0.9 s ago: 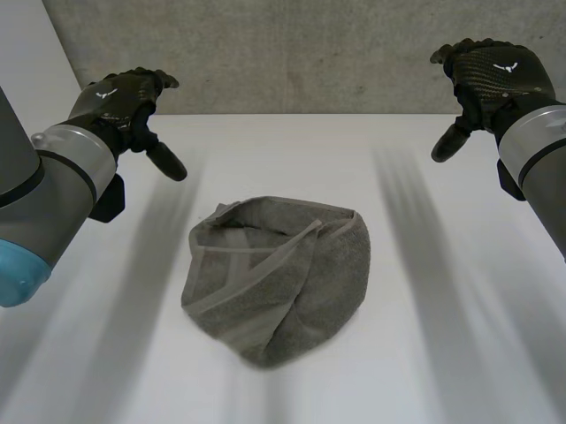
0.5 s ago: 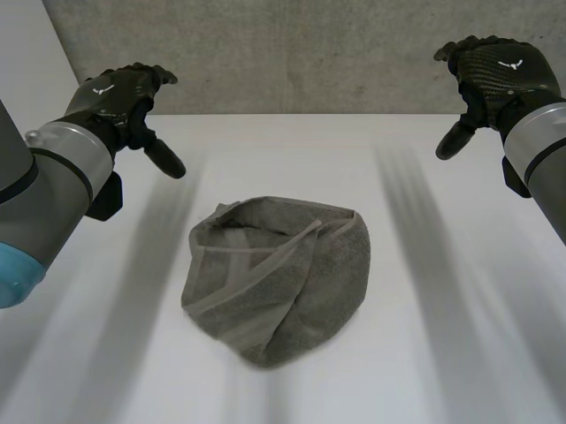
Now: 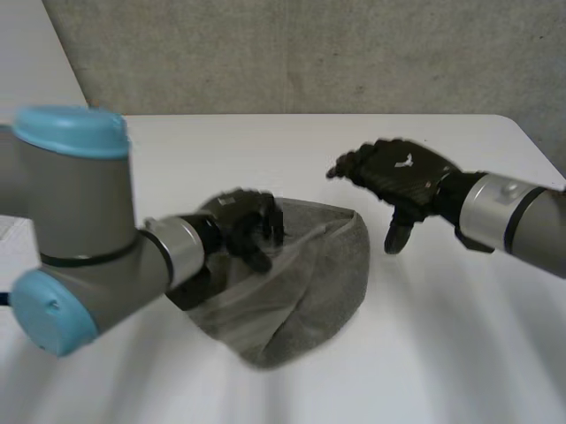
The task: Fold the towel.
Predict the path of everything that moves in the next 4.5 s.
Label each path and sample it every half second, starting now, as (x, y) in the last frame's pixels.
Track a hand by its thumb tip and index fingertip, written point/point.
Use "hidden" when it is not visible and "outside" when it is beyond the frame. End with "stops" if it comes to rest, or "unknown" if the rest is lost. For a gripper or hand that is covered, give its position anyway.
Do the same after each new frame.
gray towel: (279, 274) (304, 250) (291, 251) (269, 262) (272, 258) (317, 190) (380, 155) (374, 247) (370, 256) (366, 266)
left robot hand: (265, 267)/(279, 240) (222, 247)/(232, 223) (175, 256)/(189, 210) (184, 287)/(205, 218) (234, 297)/(255, 244) (202, 190)/(214, 156) (184, 141)/(195, 84) (217, 269)/(233, 198) (254, 271)/(268, 220) (291, 273)/(304, 241)
right robot hand: (391, 249)/(329, 175) (404, 216)/(373, 176) (385, 260)/(347, 212) (367, 299)/(303, 236) (365, 268)/(312, 231) (378, 168)/(360, 151) (400, 124)/(380, 99) (363, 266)/(335, 234) (363, 247)/(340, 220) (364, 228)/(345, 205)

